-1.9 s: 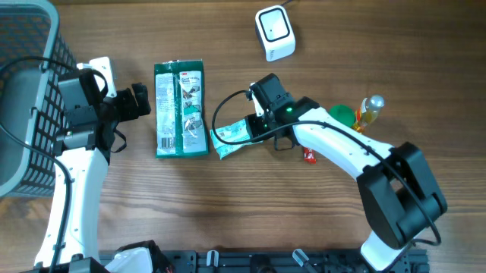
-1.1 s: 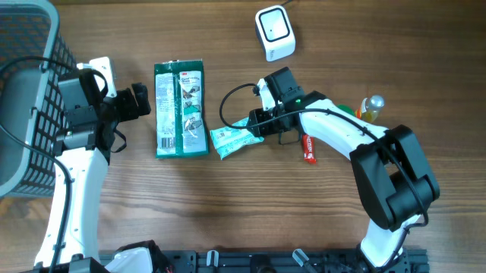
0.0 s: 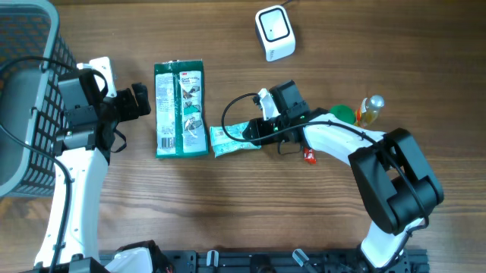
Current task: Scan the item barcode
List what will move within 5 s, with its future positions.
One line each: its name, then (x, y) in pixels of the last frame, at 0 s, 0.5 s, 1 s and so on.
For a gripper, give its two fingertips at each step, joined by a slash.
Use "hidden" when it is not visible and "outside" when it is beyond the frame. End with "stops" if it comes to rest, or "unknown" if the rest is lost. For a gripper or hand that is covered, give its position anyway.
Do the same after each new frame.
small light teal packet: (235, 139) (242, 121) (267, 68) (293, 10) (288, 15) (282, 20) hidden (267, 130) (271, 133) (276, 136) (275, 135)
robot's right gripper: (244, 136)/(254, 134) (252, 129)/(253, 129) (293, 41)/(295, 39) (293, 5)/(295, 3) (287, 5)/(287, 4) (282, 21)/(283, 19) (278, 30)/(278, 29) (272, 93)/(273, 91) (268, 132)/(281, 113) (255, 105)/(255, 105) (269, 143)/(269, 143)

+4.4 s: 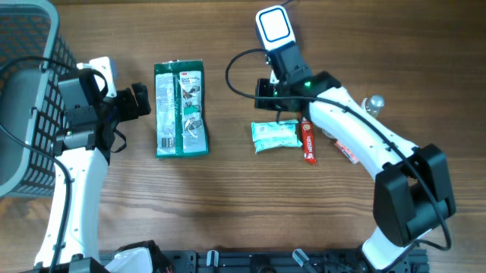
small light teal packet: (276, 136) (275, 135) (274, 134) (273, 133) (308, 131) stops
large green 3M package: (181, 109) (181, 109) (181, 109) (181, 109) (181, 109) (181, 109) (181, 109) (181, 109) (184, 109) (214, 118) (229, 123)
red stick sachet: (308, 138) (308, 138) (308, 138) (308, 138) (327, 136) stops
robot's right gripper: (259, 98)/(260, 98) (265, 138)/(265, 138) (250, 127)/(251, 127) (263, 132)/(263, 132) (292, 132)/(298, 132) (195, 111)/(211, 106) (189, 130)/(215, 121) (177, 105)/(199, 99) (190, 105)/(209, 101) (238, 121)/(257, 118) (219, 141)/(249, 149)

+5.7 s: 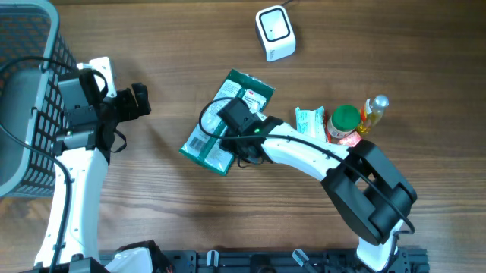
large green 3M package: (227, 122) (235, 124) (235, 124) (233, 122) (235, 111) (220, 129) (207, 146) (203, 144) (211, 118) (221, 96) (259, 42)
robot's right gripper: (224, 143)/(237, 150) (252, 137)/(267, 141) (230, 142)/(262, 150) (236, 144)/(252, 148) (249, 137)/(249, 137) (239, 137)/(240, 137) (228, 151)/(244, 142) (213, 163)/(233, 148) (228, 133)/(228, 133) (244, 123)/(245, 123) (252, 16)/(253, 15)

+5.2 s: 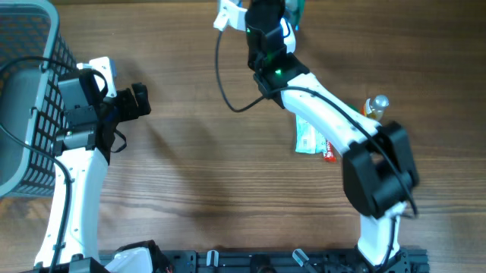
large green 3M package: (284, 8) (290, 5) (279, 7) (255, 9) (237, 28) (232, 78) (238, 133) stops
robot's right gripper: outside outside (275, 1)/(275, 0) (257, 18)/(257, 17) (252, 25)/(253, 25) (249, 108)/(249, 108) (243, 125)/(275, 112) (236, 111)/(268, 98) (243, 90)/(281, 72) (346, 99)/(399, 79) (395, 172)/(452, 170)

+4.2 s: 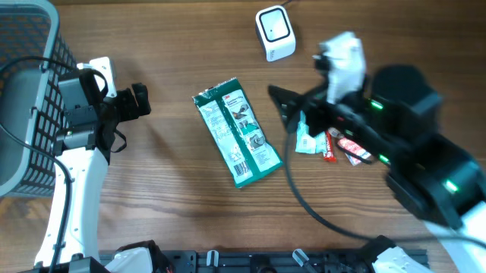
robot's left gripper: (109, 97)/(145, 91) (109, 97)/(145, 91) (109, 97)/(145, 91) (109, 97)/(145, 91) (109, 97)/(145, 91) (95, 104)/(138, 99) (79, 166)/(134, 165) (98, 136)/(143, 137) (119, 150)/(154, 141) (125, 147)/(162, 143) (125, 147)/(162, 143)
robot's right gripper: (273, 87)/(316, 63) (366, 136)/(420, 126) (407, 143)/(477, 134) (337, 143)/(383, 129) (330, 149)/(371, 135) stops

